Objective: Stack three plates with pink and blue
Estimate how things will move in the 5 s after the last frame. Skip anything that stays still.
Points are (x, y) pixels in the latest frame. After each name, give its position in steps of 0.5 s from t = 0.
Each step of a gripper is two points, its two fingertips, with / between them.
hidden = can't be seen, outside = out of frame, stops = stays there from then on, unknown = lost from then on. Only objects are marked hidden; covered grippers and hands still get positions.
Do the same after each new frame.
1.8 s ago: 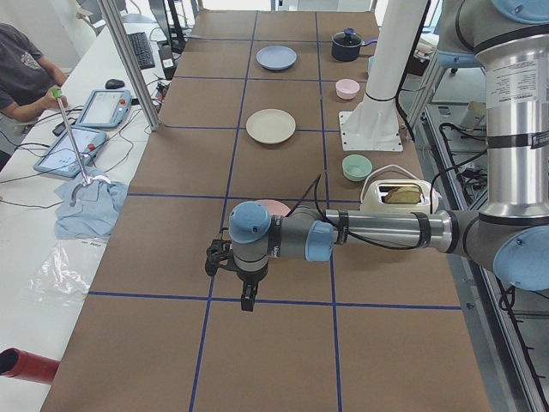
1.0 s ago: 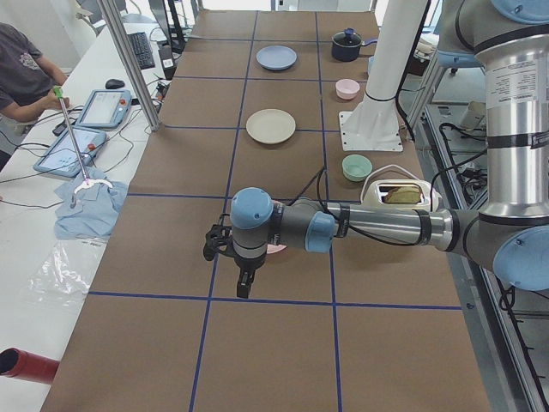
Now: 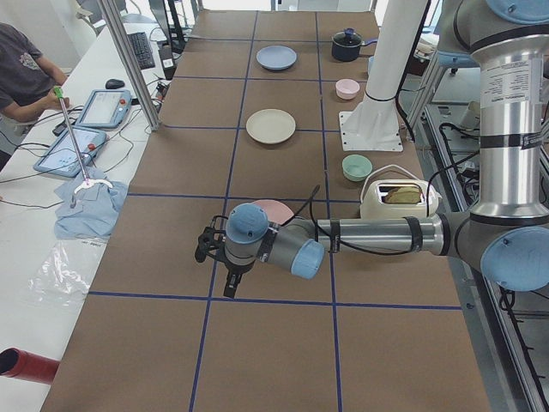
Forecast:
pink plate: (265, 226) (265, 226) (265, 226) (269, 225) (273, 225) (273, 217) (272, 207) (266, 176) (260, 145) (264, 136) (268, 126)
robot's left gripper: (231, 289)/(240, 260) (259, 276)/(262, 249) (268, 264)/(269, 240) (270, 260)/(272, 239) (272, 254)/(273, 250) (272, 246)/(272, 244) (268, 229)/(269, 228) (261, 202)/(261, 200) (264, 167)/(264, 166) (274, 147)/(274, 146) (278, 142)/(277, 141)
robot's right gripper: (280, 5)/outside (280, 5)/outside (279, 5)/outside (279, 5)/outside (279, 5)/outside (279, 6)/(278, 1) (278, 12)/(276, 6) (273, 24)/(272, 17) (272, 42)/(271, 35) (273, 49)/(272, 42) (277, 51)/(276, 45)

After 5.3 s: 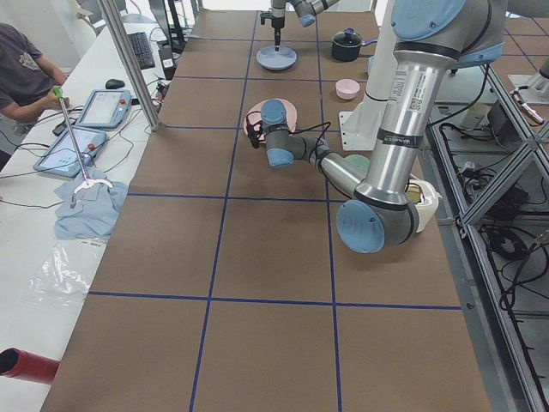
blue plate: (276, 58) (278, 58) (276, 55) (274, 51) (269, 47) (264, 53) (260, 73) (260, 96) (271, 112) (272, 119) (272, 122)
robot's left gripper: (280, 140)/(279, 139) (281, 137)/(281, 136) (279, 134)/(278, 133) (278, 137)/(277, 135) (280, 140)/(272, 123) (272, 144)/(267, 126) (265, 164)/(264, 145) (259, 184)/(262, 164) (257, 188)/(261, 168) (258, 191)/(261, 172) (258, 196)/(261, 176)
robot's right gripper: (278, 51)/(277, 48) (278, 51)/(278, 50) (276, 46)/(276, 46) (274, 40)/(274, 40) (271, 37)/(271, 37) (267, 43)/(267, 43) (261, 59)/(261, 59) (265, 84)/(265, 84) (276, 100)/(276, 100) (276, 105)/(277, 104) (267, 96)/(269, 93)

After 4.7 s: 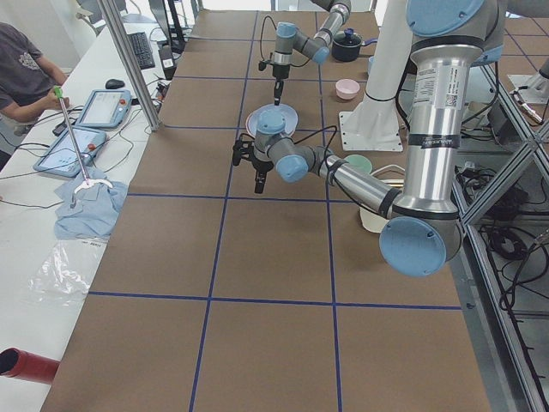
robot's left gripper: (258, 193)/(261, 173) (255, 200)/(259, 180) (244, 229)/(254, 208) (235, 266)/(248, 243) (239, 285)/(249, 259) (245, 296)/(253, 269) (247, 300)/(256, 272) (249, 298)/(259, 269) (249, 298)/(259, 269) (249, 298)/(258, 269) (252, 294)/(256, 264)
robot's right gripper: (274, 104)/(275, 103) (263, 89)/(266, 84) (265, 58)/(266, 49) (275, 32)/(273, 24) (277, 24)/(277, 15) (276, 19)/(278, 11) (277, 13)/(279, 6) (279, 10)/(280, 3) stops

